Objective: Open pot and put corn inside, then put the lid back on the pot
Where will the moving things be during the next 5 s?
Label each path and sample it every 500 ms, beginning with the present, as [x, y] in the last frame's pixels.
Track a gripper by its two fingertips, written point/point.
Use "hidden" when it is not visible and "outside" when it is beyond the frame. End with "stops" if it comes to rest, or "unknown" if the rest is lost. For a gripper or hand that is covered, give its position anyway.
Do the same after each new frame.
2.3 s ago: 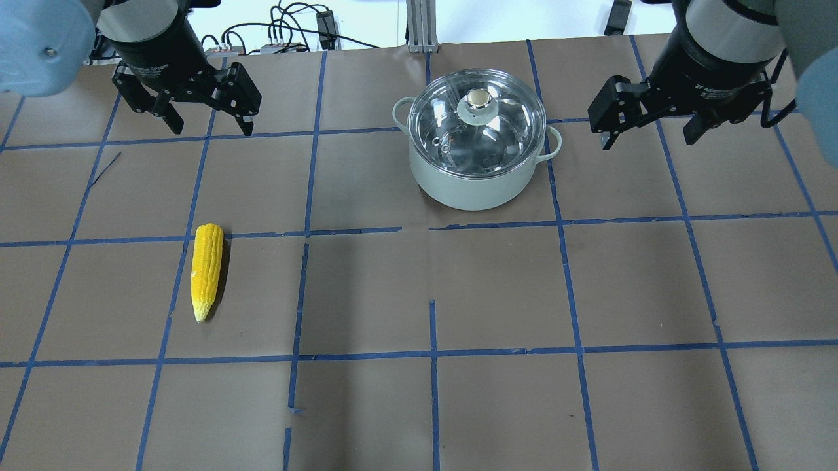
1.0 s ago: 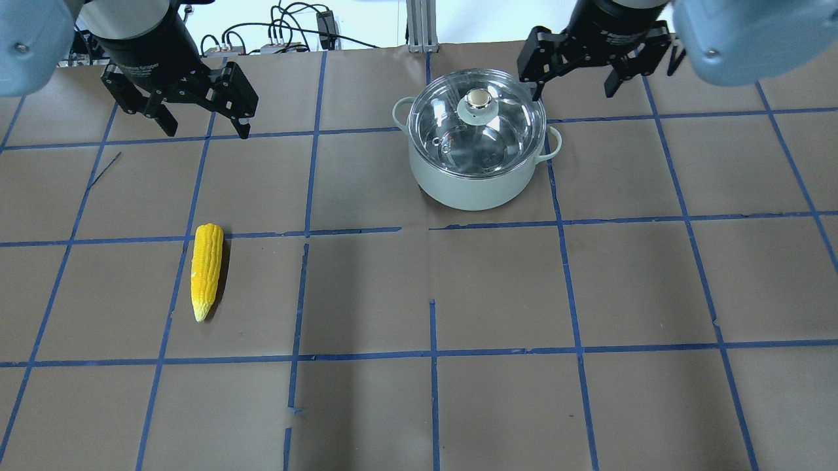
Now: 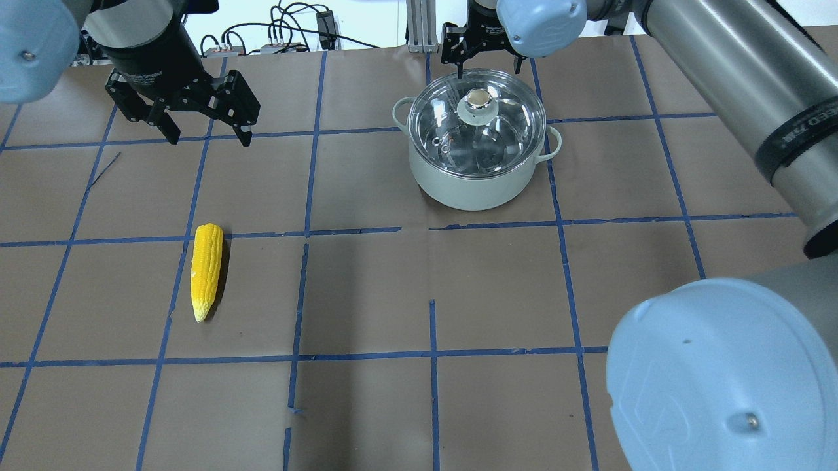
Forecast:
glass pot lid: [477, 122] [477, 122] [477, 122] [477, 122] [478, 119] [479, 117] [518, 67] [587, 26] [619, 49] [620, 94] [617, 138]
robot's left gripper: [179, 138]/[246, 140] [178, 136]/[245, 137] [177, 132]/[243, 133] [173, 128]/[241, 129] [175, 131]/[242, 131] [177, 130]/[244, 130] [171, 129]/[239, 130] [177, 127]/[245, 127] [179, 123]/[246, 123] stops
robot's right gripper: [460, 76]/[511, 73] [452, 92]/[500, 89] [456, 95]/[503, 93] [454, 100]/[499, 98] [460, 104]/[493, 101] [463, 100]/[490, 99] [493, 45]/[522, 43] outside [601, 9]/[647, 10] [600, 66]/[644, 66] [597, 115]/[637, 115]

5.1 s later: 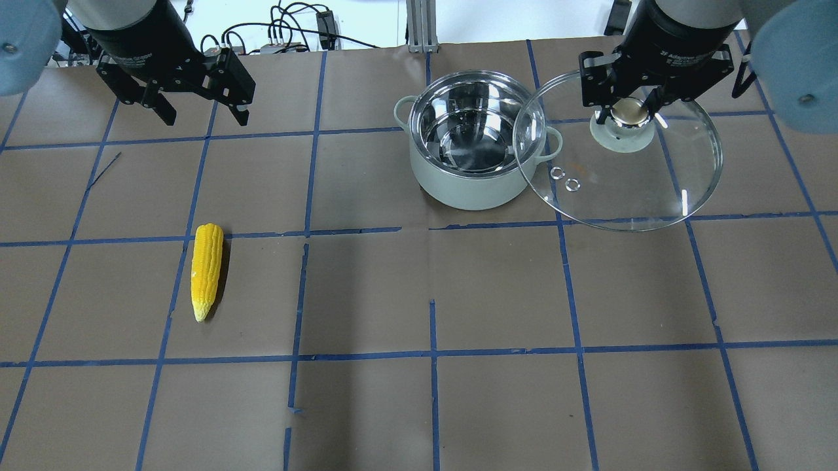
yellow corn cob: [207, 271] [207, 271] [207, 271] [207, 271] [207, 271] [207, 271] [207, 271] [207, 271] [205, 267] [203, 261] [210, 248]
robot's left gripper: [176, 120]/[243, 120] [178, 121]/[244, 121] [172, 118]/[239, 118] [170, 118]/[237, 117] [171, 119]/[238, 118] [174, 120]/[240, 120] [147, 161]/[206, 160] [161, 223]/[211, 222] [187, 250]/[232, 249] [196, 257]/[228, 257] [199, 237]/[220, 236]
robot's right gripper: [597, 119]/[638, 119] [595, 132]/[635, 131] stops

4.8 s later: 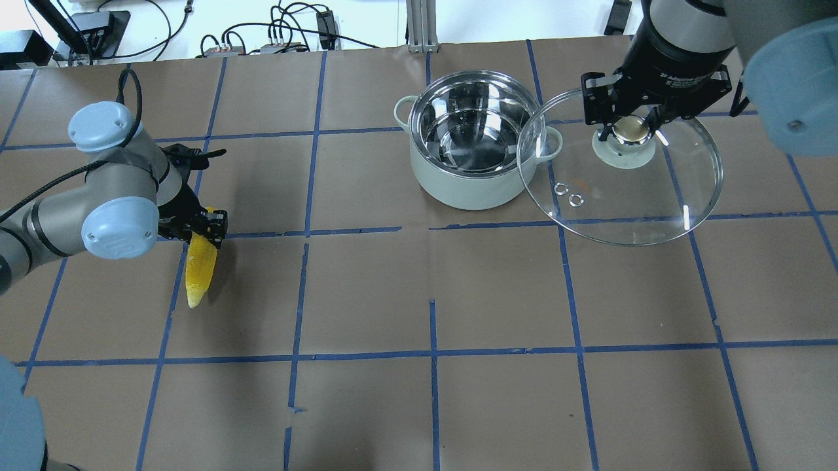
glass pot lid: [619, 164] [620, 164] [621, 164] [619, 164] [617, 164] [617, 164] [617, 164] [615, 163] [583, 145] [536, 127] [499, 116]
yellow corn cob: [202, 258] [231, 225] [289, 175] [361, 124] [411, 97] [437, 92] [458, 110] [482, 138] stops
robot's left gripper: [198, 244]/[218, 244] [224, 211]/[240, 210] [282, 160]/[298, 158] [360, 104]/[375, 102] [411, 76]/[425, 75] [436, 76]/[450, 75] [433, 77]/[465, 76] [394, 78]/[445, 77] [279, 109]/[334, 107] [190, 143]/[251, 143] [158, 139]/[224, 141]
robot's right gripper: [599, 137]/[639, 136] [600, 137]/[639, 136] [600, 137]/[640, 136] [598, 137]/[638, 136] [597, 138]/[637, 137] [597, 137]/[637, 136] [597, 138]/[636, 137] [596, 138]/[636, 137] [569, 117]/[606, 115] [515, 108]/[547, 105] [481, 93]/[509, 89]

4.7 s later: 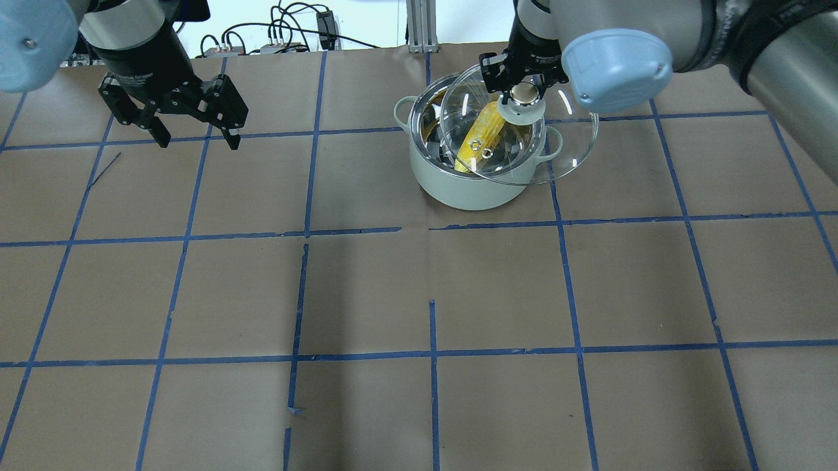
glass pot lid: [519, 122] [491, 114] [485, 115] [482, 115] [480, 116] [479, 116] [475, 119] stops
robot's left gripper: [171, 143]/[235, 144] [157, 137]/[224, 139] [160, 137]/[228, 138] [173, 132]/[240, 128] [166, 126]/[234, 122] [164, 130]/[232, 126] [170, 133]/[236, 129] stops
robot's right gripper: [502, 100]/[532, 97] [475, 93]/[503, 90] [470, 96]/[497, 93] [466, 96]/[492, 93] [463, 97]/[490, 93] [463, 100]/[489, 96] [460, 103]/[486, 100] [460, 107]/[487, 104] [459, 105]/[486, 101] [449, 76]/[499, 71] [506, 36]/[563, 34]

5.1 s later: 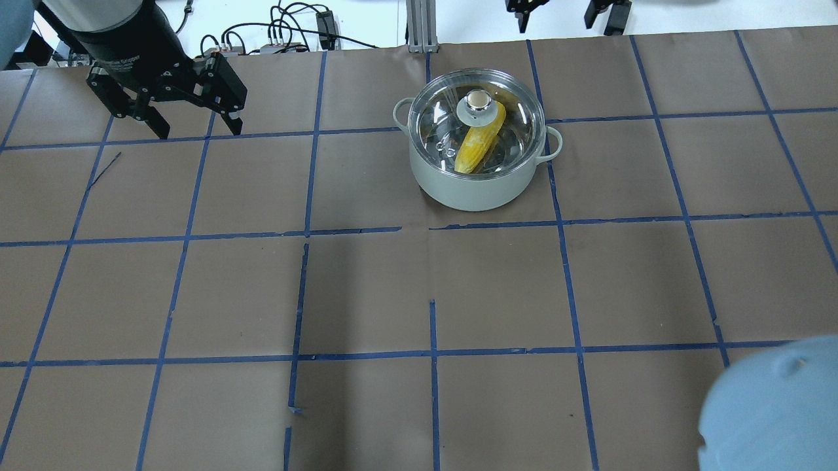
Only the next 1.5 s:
robot's right gripper: [524, 31]/[584, 29] [573, 76]/[647, 75] [594, 152]/[668, 153] [601, 149]/[677, 149]

